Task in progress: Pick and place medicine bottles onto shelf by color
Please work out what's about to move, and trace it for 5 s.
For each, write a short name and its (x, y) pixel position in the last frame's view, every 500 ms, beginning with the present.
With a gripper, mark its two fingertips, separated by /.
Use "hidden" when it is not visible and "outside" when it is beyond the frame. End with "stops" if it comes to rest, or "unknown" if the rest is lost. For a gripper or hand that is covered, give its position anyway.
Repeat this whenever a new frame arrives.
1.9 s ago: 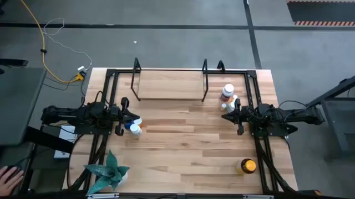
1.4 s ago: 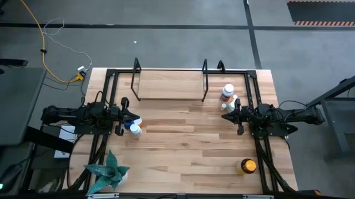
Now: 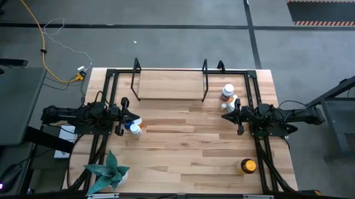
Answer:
robot's right gripper: (221, 116)/(221, 116) (221, 116)/(221, 116) (221, 116)/(221, 116) (221, 116)/(221, 116) (221, 116)/(221, 116) (224, 111)/(224, 111) (228, 90)/(230, 87) (227, 84)/(238, 81) (222, 87)/(234, 85) (221, 89)/(232, 87) (224, 89)/(231, 88)

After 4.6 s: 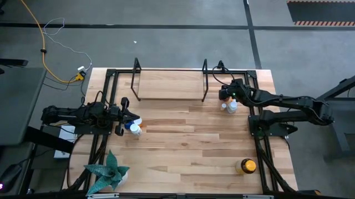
large white bottle with purple label: (227, 92) (227, 89) (219, 74) (200, 72) (191, 74) (190, 72) (191, 73) (192, 74) stops
robot's right gripper: (222, 89)/(232, 87) (224, 89)/(231, 88) (224, 64)/(231, 61) (190, 73)/(194, 67) (188, 76)/(191, 69) (186, 75)/(189, 69) (188, 74)/(192, 67) (190, 73)/(194, 67) stops

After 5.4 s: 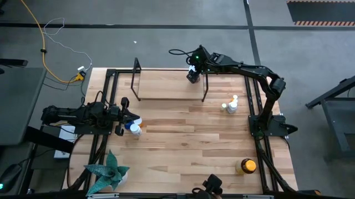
robot's left gripper: (140, 118)/(140, 118) (140, 118)/(140, 118) (140, 118)/(140, 118) (140, 118)/(140, 118) (139, 118)/(139, 118) (139, 117)/(139, 117) (136, 114)/(136, 114) (141, 107)/(140, 115) (150, 113)/(149, 124) (139, 115)/(144, 123) (135, 119)/(141, 126)
robot's right gripper: (190, 73)/(195, 67) (189, 74)/(196, 67) (189, 70)/(195, 61) (198, 88)/(202, 77) (212, 99)/(213, 86) (209, 107)/(209, 94) stops

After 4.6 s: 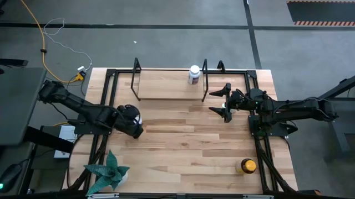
robot's left gripper: (136, 118)/(141, 125) (135, 119)/(141, 126) (133, 124)/(139, 131) (133, 125)/(139, 131) (134, 126)/(138, 131) (143, 123)/(145, 130) (150, 84)/(153, 91) (150, 70)/(153, 76) stops

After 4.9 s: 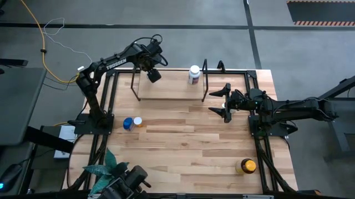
robot's left gripper: (149, 69)/(153, 74) (149, 69)/(153, 74) (149, 69)/(154, 75) (150, 67)/(154, 73) (159, 52)/(165, 58) (172, 84)/(172, 93) (156, 111)/(153, 122) stops
robot's right gripper: (208, 108)/(209, 95) (208, 108)/(209, 95) (208, 108)/(209, 95) (208, 108)/(209, 95) (208, 108)/(209, 95) (208, 108)/(209, 95) (208, 108)/(209, 95) (209, 107)/(209, 94) (209, 104)/(214, 95) (217, 110)/(224, 102) (219, 110)/(226, 102)

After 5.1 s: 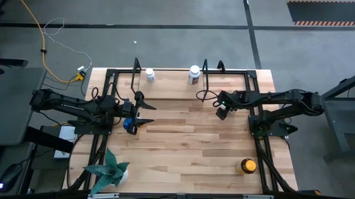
small white-capped bottle: (224, 107) hidden hidden hidden hidden (196, 102) hidden hidden hidden hidden hidden
robot's right gripper: (219, 110)/(226, 102) (221, 109)/(226, 104) (222, 108)/(225, 105) (221, 108)/(224, 105) (206, 125)/(206, 122) (194, 96)/(196, 92) (188, 90)/(190, 86) (190, 88)/(192, 85) stops

